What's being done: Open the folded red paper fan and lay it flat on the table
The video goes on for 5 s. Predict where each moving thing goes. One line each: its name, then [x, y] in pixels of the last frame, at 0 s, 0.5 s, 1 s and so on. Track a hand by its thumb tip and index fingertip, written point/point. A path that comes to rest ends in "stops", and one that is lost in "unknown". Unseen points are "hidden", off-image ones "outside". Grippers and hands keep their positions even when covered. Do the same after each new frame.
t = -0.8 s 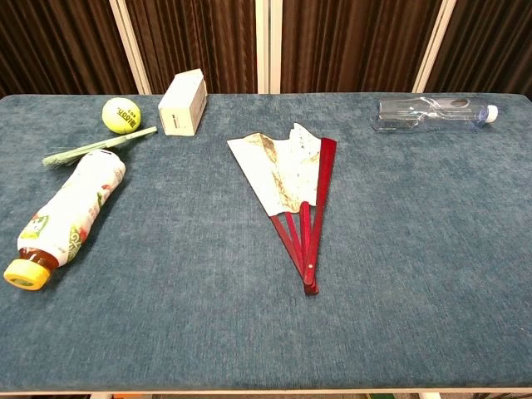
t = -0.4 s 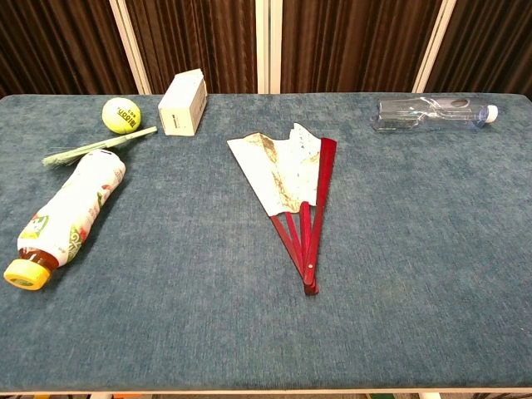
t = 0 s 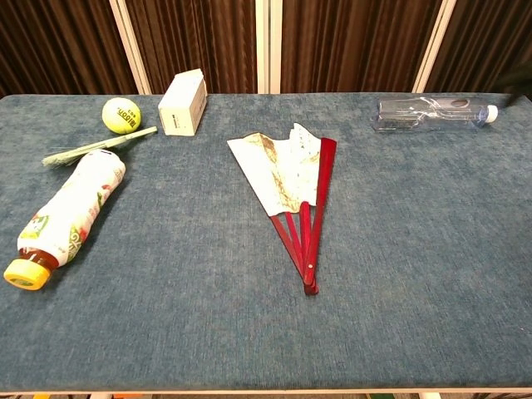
red paper folding fan: [289, 188] [289, 188] [284, 186] [276, 184] [264, 178] [267, 133] [261, 66] [247, 40] [239, 43] [245, 46] [270, 37]
left hand: outside outside outside outside outside [61, 128]/[90, 75] [170, 126]/[178, 85] [232, 108]/[219, 81] [228, 81]/[199, 73] [188, 91]/[154, 79] [140, 84]/[116, 73]
right hand: [505, 105]/[487, 88] [368, 181]/[343, 144] [330, 195]/[305, 161] [314, 190]/[294, 167] [296, 165]/[286, 160] [301, 111]/[286, 101] [286, 37]/[274, 29] [263, 7]/[255, 0] [250, 6]/[245, 0] [302, 0]/[306, 0] [379, 0]/[391, 0]

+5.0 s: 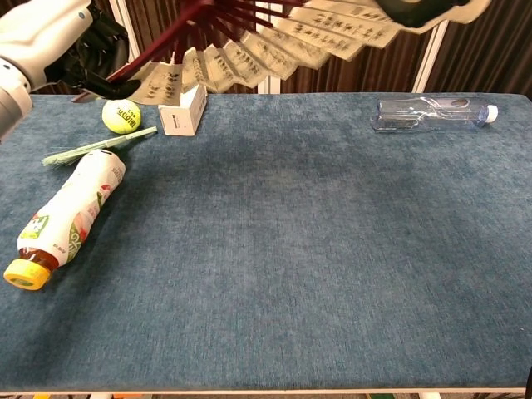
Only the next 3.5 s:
red paper folding fan: [270, 37] [278, 48] [295, 65] [304, 111] [314, 158] [324, 192] [326, 204] [326, 204]
left hand: [140, 84]/[116, 73] [135, 84]/[111, 75] [145, 93]/[125, 83] [165, 137]/[169, 86] [182, 182]/[211, 96] [169, 193]/[209, 103] [140, 166]/[172, 76] outside
right hand: [379, 0]/[391, 0] [435, 3]/[441, 0] [466, 14]/[468, 2] [467, 83]/[447, 26] [478, 156]/[435, 63] [518, 177]/[468, 92] [530, 129]/[492, 60] outside

